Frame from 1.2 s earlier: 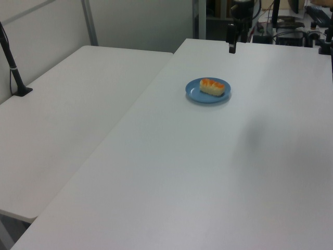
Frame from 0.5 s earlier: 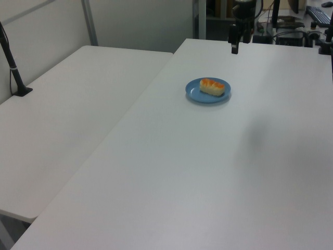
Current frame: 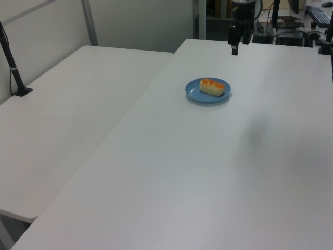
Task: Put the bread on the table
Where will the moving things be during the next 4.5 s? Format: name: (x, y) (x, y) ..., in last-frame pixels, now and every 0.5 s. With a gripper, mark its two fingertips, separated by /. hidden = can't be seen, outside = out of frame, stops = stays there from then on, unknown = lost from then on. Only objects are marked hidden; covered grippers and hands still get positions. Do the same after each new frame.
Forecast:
bread roll: (212, 87) (212, 87) (212, 87) (212, 87) (212, 87) (212, 87) (207, 74) (200, 93) (199, 123) (200, 128)
gripper: (245, 45)/(235, 54) (246, 46)/(235, 56) (243, 48)/(232, 56) (226, 57)/(214, 66) (219, 73)/(207, 83) (219, 82)/(209, 92) (211, 80)/(207, 84) (202, 89)/(198, 95) (203, 123)/(199, 132) (215, 95)/(208, 110)

